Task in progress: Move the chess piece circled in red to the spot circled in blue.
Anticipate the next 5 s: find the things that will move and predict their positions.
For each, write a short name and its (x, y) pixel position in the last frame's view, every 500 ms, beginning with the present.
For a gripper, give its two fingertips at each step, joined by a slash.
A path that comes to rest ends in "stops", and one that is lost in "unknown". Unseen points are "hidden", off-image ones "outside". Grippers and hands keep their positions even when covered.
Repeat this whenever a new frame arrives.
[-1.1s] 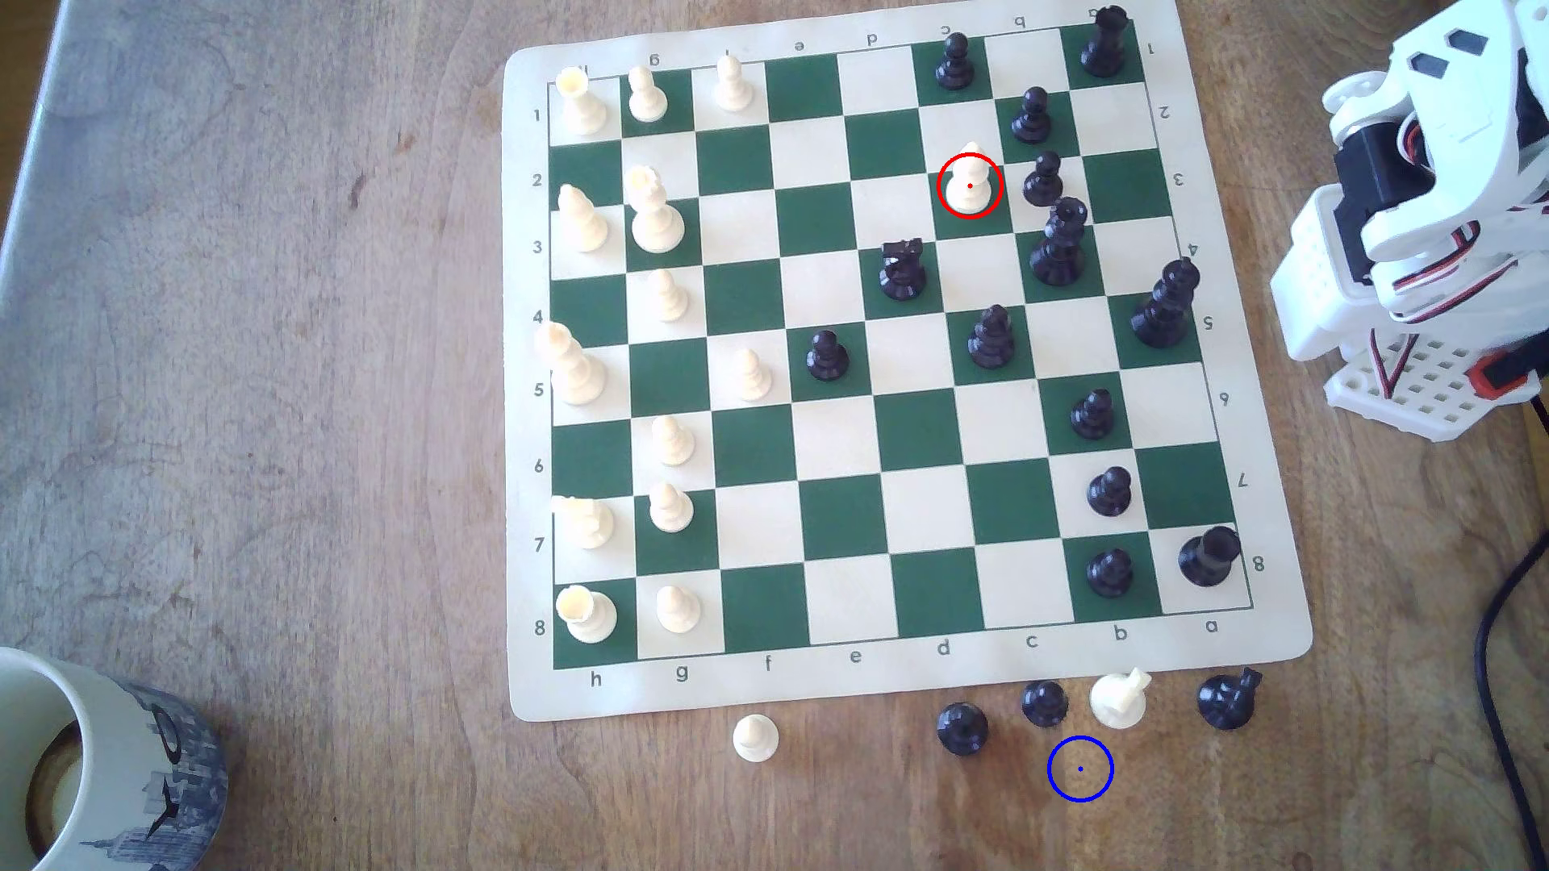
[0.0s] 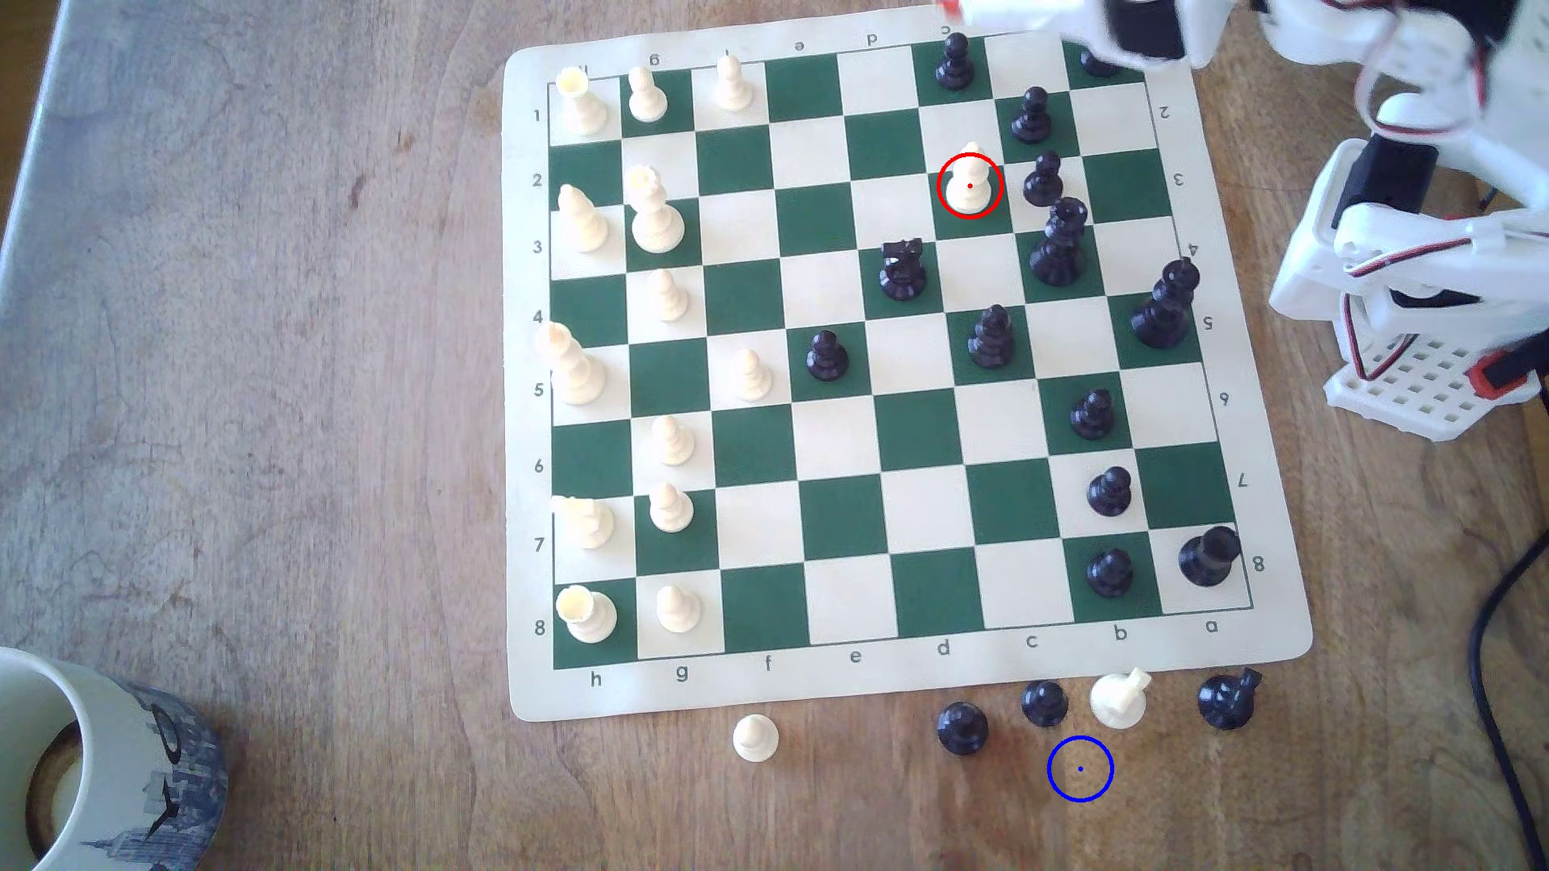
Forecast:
white chess piece: (968, 179) (968, 179) (968, 179) (968, 179) (968, 179) (967, 179) (966, 179) (972, 165) hidden hidden (1087, 752)
gripper: outside (988, 72)/(1008, 26) (979, 110)/(997, 72) (952, 157)/(968, 122) (949, 173)/(964, 140) (956, 182)/(966, 159) (950, 179)/(962, 154) (959, 180)/(965, 167) (965, 238)/(963, 221) (1049, 516)/(1033, 501) (1124, 744)/(1104, 735)

